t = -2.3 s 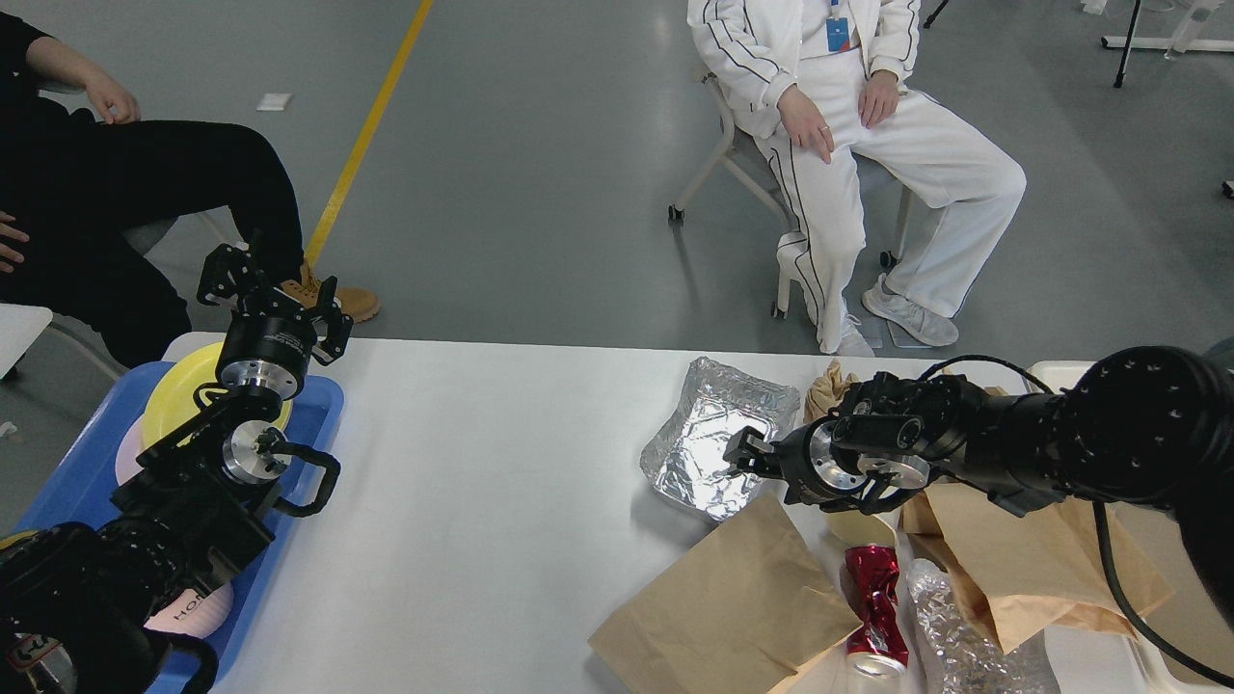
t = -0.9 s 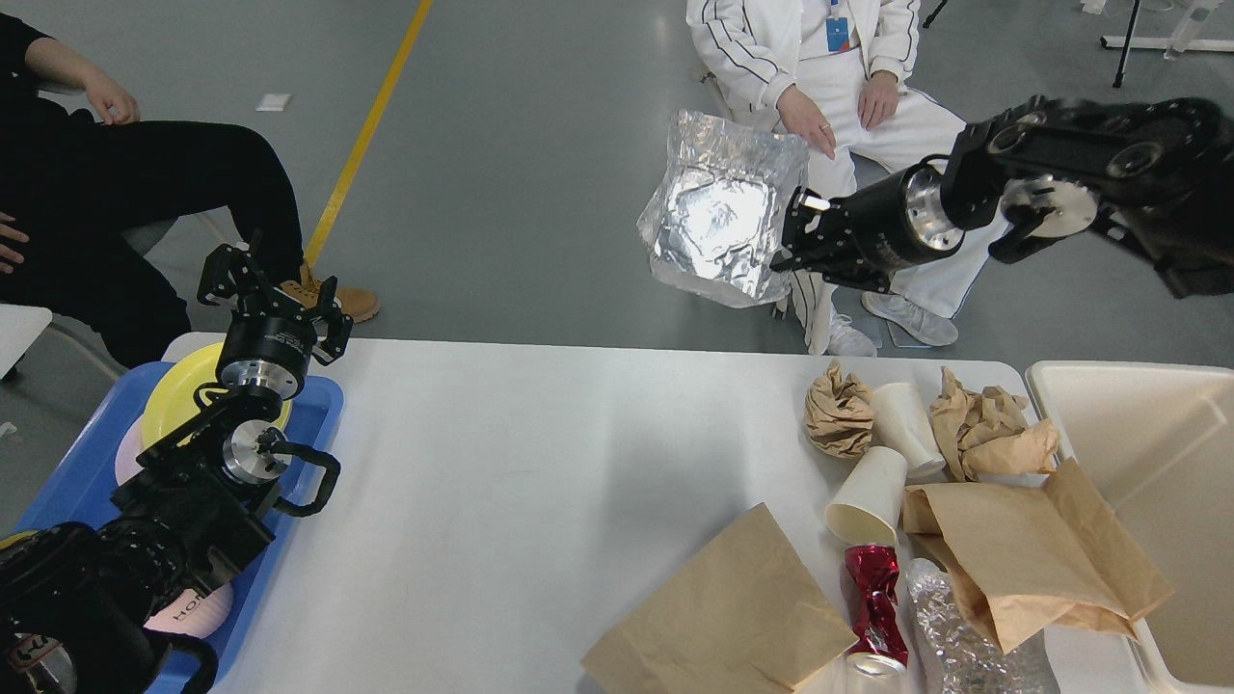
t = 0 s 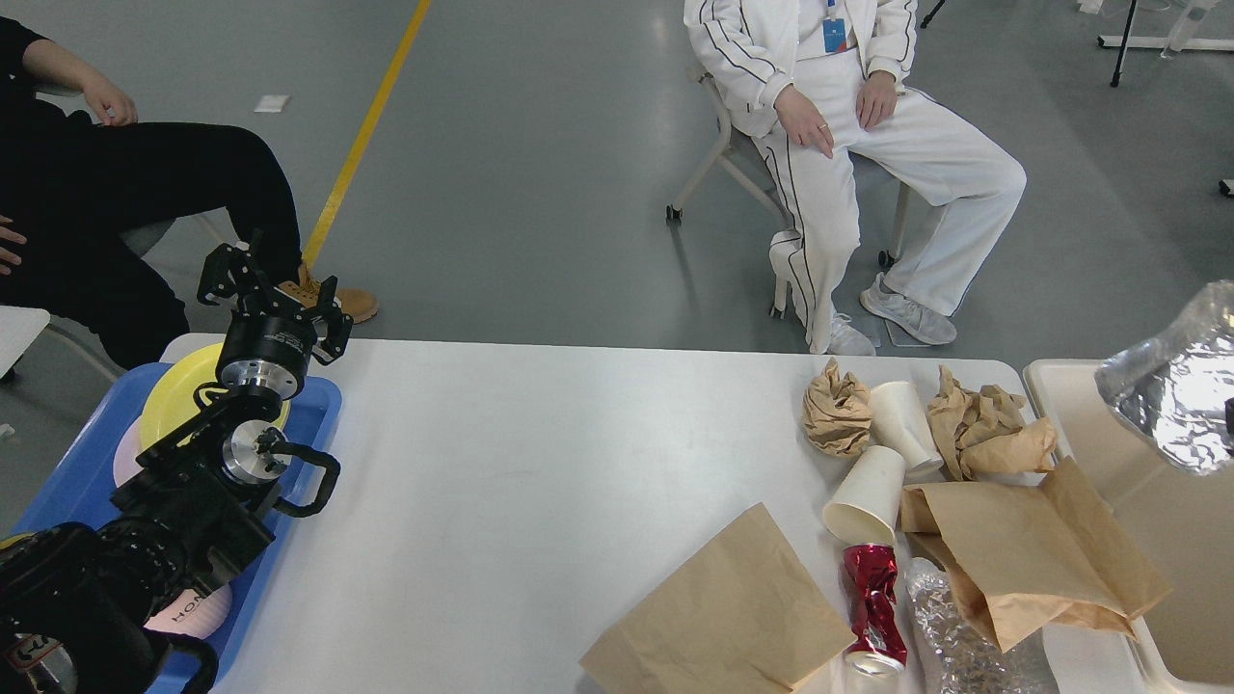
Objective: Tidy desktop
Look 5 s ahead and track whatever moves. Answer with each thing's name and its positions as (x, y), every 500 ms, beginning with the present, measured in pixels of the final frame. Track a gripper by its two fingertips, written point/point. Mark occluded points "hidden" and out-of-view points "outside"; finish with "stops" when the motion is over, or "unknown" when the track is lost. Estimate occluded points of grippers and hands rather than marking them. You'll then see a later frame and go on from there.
aluminum foil tray: (1184, 382) (1176, 553) hidden hidden hidden hidden hidden hidden hidden hidden hidden
brown paper bag: (723, 621) (723, 621) (723, 621) (723, 621) (723, 621) (725, 622) (727, 625) (728, 628) (664, 558) (691, 328) (967, 361)
robot's right gripper: (1231, 432)/(1231, 432) outside (1085, 287)/(1159, 333) (828, 257)/(918, 266) (796, 414)/(886, 417) (801, 531)/(885, 532) (770, 580)/(849, 580) (796, 599)/(796, 599) (714, 522)/(714, 522) (748, 283)/(748, 283) (1073, 264)/(1073, 264)

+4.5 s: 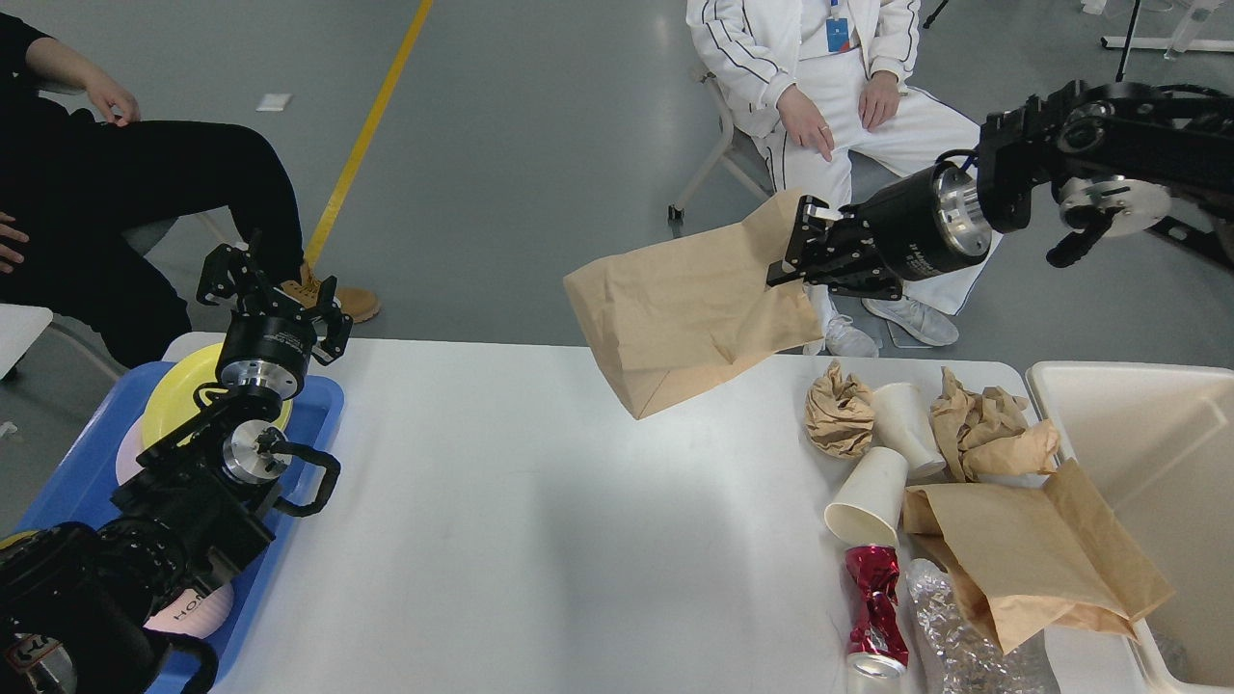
brown paper bag: (694, 308) (991, 366) (1210, 457) (1192, 650) stops
robot's right gripper: (758, 270)/(758, 270) (1101, 273)/(1101, 273) outside (1230, 395)/outside (952, 196)/(1034, 219) (765, 303)/(860, 302) (825, 390)/(913, 405) (870, 450)/(946, 478) (862, 456)/(935, 486) (840, 468)/(909, 499) (822, 478)/(886, 506)

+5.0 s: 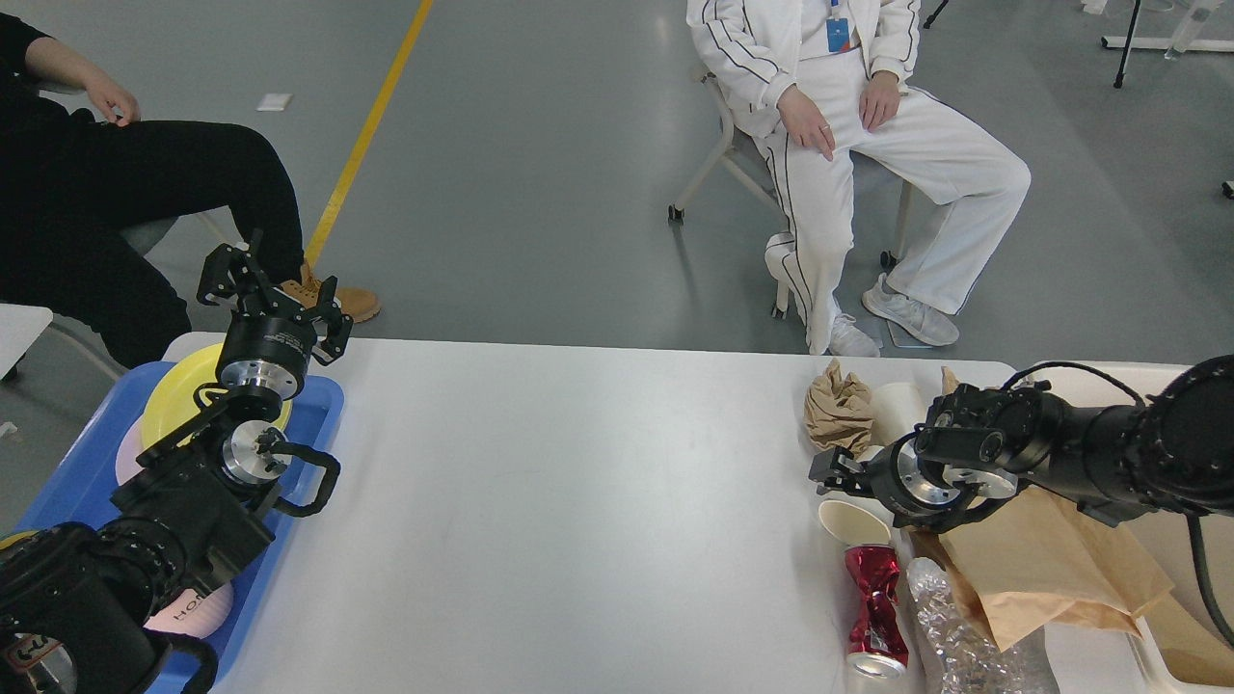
white paper cup: (860, 499) (860, 481) (880, 409) (930, 193) (1116, 353) (1207, 484) hidden hidden hidden hidden hidden
robot's right gripper: (825, 481)/(881, 506) (847, 501)/(853, 504) (886, 416)/(893, 419) (914, 198)/(922, 206) (1168, 315)/(1205, 367) (1228, 416)/outside (1154, 387)/(1216, 451) (930, 277)/(1008, 313) (812, 355)/(908, 372) (845, 547)/(931, 574) (858, 570)/(942, 604)

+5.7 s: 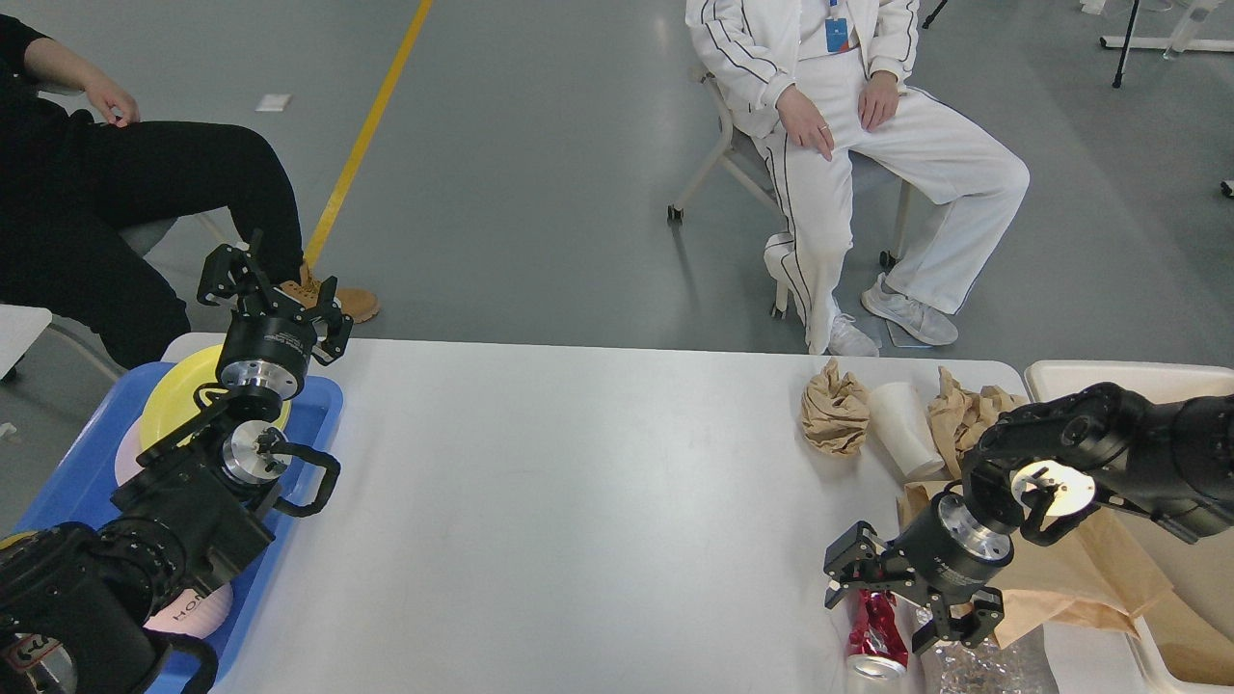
crushed red can: (875, 609) (863, 595) (854, 584) (854, 586) (851, 582) (833, 569) (860, 400) (919, 227) (1168, 357) (1213, 443) hidden
robot's right gripper: (823, 595)/(901, 636) (805, 603)/(881, 642) (785, 587)/(859, 622) (779, 558)/(851, 593) (792, 550)/(844, 578) (814, 561)/(815, 561) (848, 376)/(849, 377) (924, 189)/(925, 191) (1176, 334)/(1206, 365) (1220, 397)/outside (1058, 312)/(1130, 364)

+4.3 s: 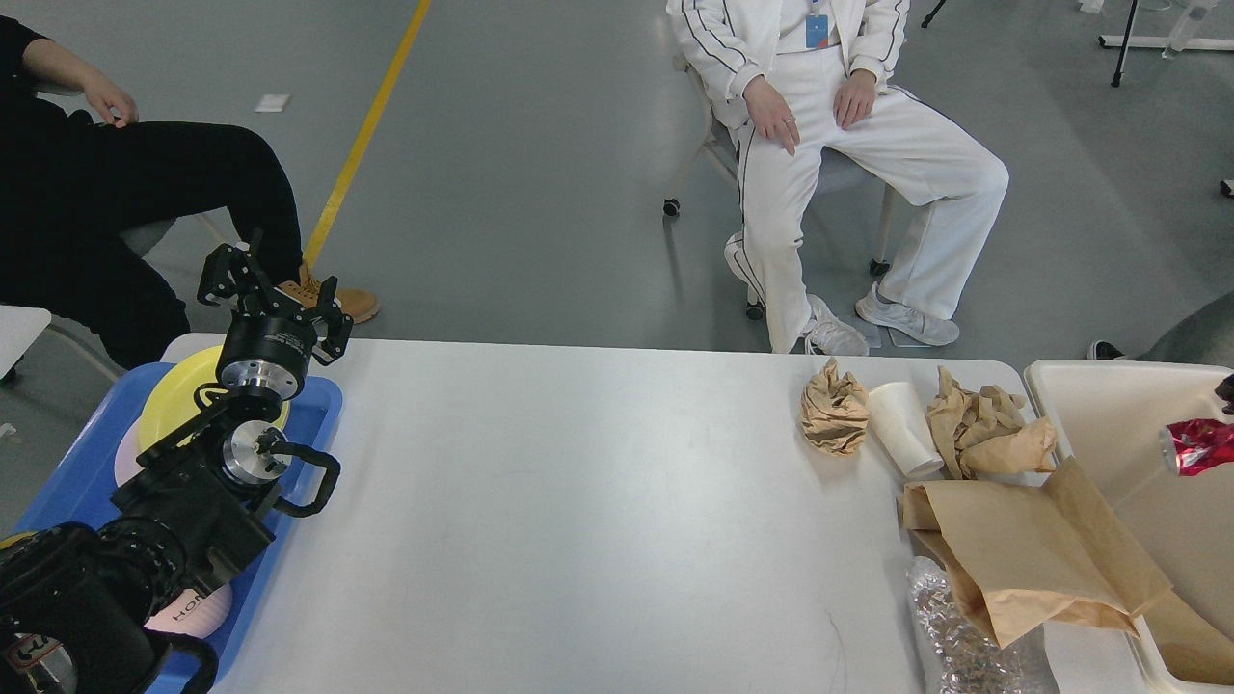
brown paper bag: (1035, 551) (1035, 551) (1035, 551) (1035, 551) (1035, 551) (1035, 551) (1045, 558) (1072, 523) (1130, 433) (1147, 363) (1194, 363)
large crumpled brown paper: (983, 426) (983, 426) (983, 426) (983, 426) (983, 426) (983, 426) (983, 426) (980, 414) (985, 360) stops
robot's right gripper: (1229, 389)/outside (1127, 325)/(1192, 385) (947, 306)/(1030, 347) (888, 330)/(984, 358) (1037, 448)/(1128, 482) (1081, 526)/(1175, 551) (1120, 552)/(1120, 552) (1137, 536)/(1137, 536) (1188, 418)/(1188, 418) (1218, 348)/(1218, 348) outside

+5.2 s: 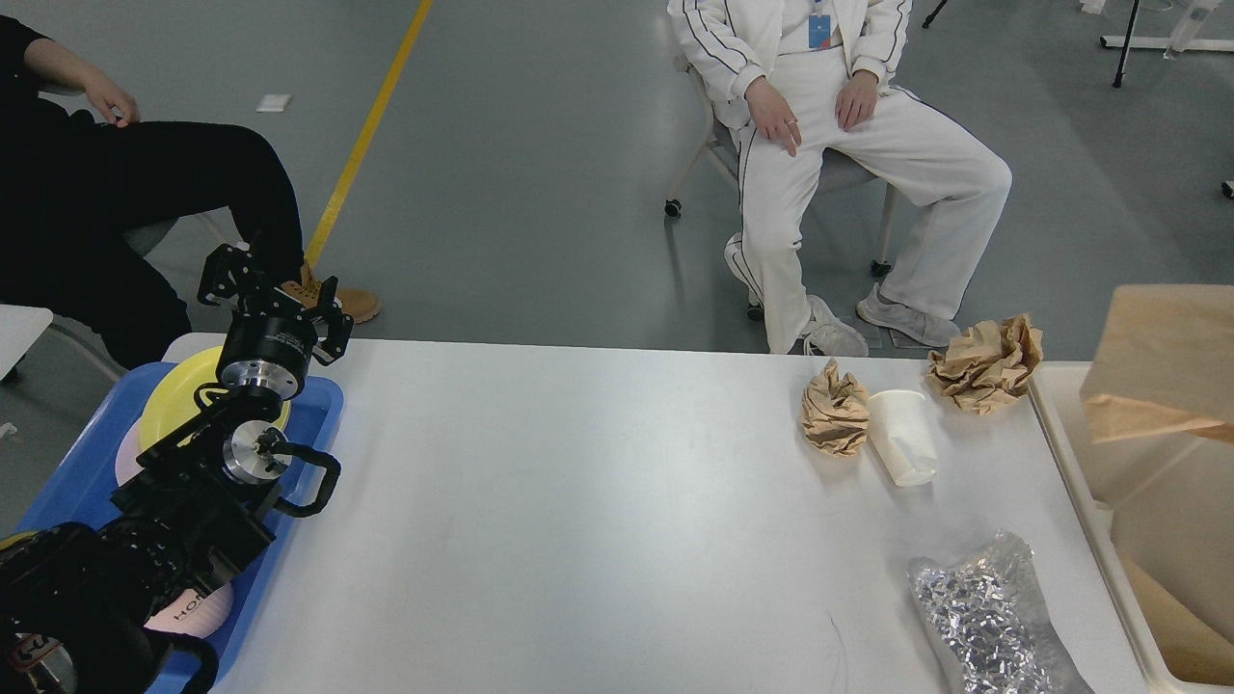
brown paper bag: (1211, 364) (1224, 599) (1211, 630) stops
crinkled silver foil bag: (993, 628) (993, 628) (993, 628) (993, 628) (993, 628) (993, 628) (993, 628) (993, 628) (994, 630) (1011, 598) (1049, 520)
robot's right gripper: outside outside (1062, 328)/(1139, 376) (831, 299)/(917, 329) (815, 357)/(891, 382) (778, 444)/(848, 474) (835, 532)/(916, 556) (871, 583)/(943, 608) (919, 597)/(919, 597) (928, 548)/(928, 548) (968, 381)/(968, 381)

